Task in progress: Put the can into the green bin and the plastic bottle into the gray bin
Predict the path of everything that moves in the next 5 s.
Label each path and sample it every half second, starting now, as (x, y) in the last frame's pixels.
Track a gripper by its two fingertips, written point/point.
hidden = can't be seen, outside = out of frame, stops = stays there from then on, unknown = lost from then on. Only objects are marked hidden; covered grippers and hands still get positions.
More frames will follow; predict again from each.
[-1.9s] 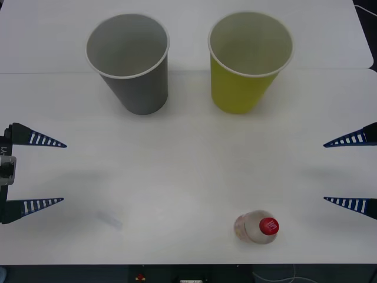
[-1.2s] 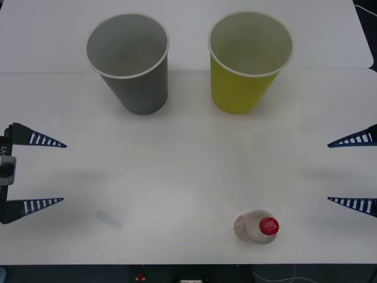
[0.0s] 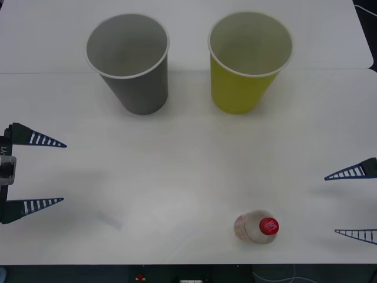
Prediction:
plastic bottle with red cap: (255, 227) (255, 227) (255, 227) (255, 227) (255, 227) (256, 225) (261, 216) (263, 196) (262, 175) (257, 155) (258, 130)
robot's right gripper: (333, 228)/(322, 179) (321, 239)/(312, 191) (293, 244)/(289, 197) (264, 248)/(262, 202) (246, 248)/(245, 202) (243, 234)/(243, 215) (245, 224)/(244, 214) (250, 202)/(249, 193) (246, 180)/(248, 172) (241, 165)/(244, 158) (246, 144)/(250, 138)

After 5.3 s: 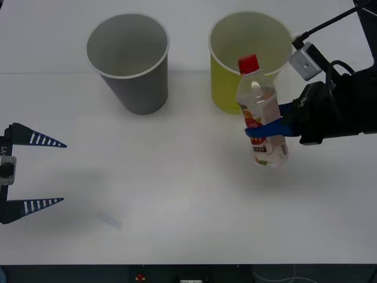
plastic bottle with red cap: (262, 116) (242, 65) (195, 26) (143, 13) (122, 18) (121, 40) (130, 64) (139, 80) (141, 78) (143, 77) (147, 78)
robot's right gripper: (246, 129)/(250, 123) (227, 83)/(231, 78) (178, 38)/(185, 33) (125, 20)/(133, 15) (103, 22)/(112, 17) (95, 27)/(114, 15) (88, 22)/outside (138, 24)/outside (202, 71)/(218, 33) (263, 133)/(271, 85) (304, 180)/(307, 126)

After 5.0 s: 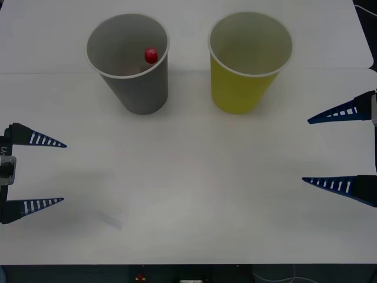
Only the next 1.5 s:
robot's right gripper: (304, 180)/(307, 126) (327, 196)/(325, 144) (347, 206)/(342, 155) (352, 207)/(347, 156)

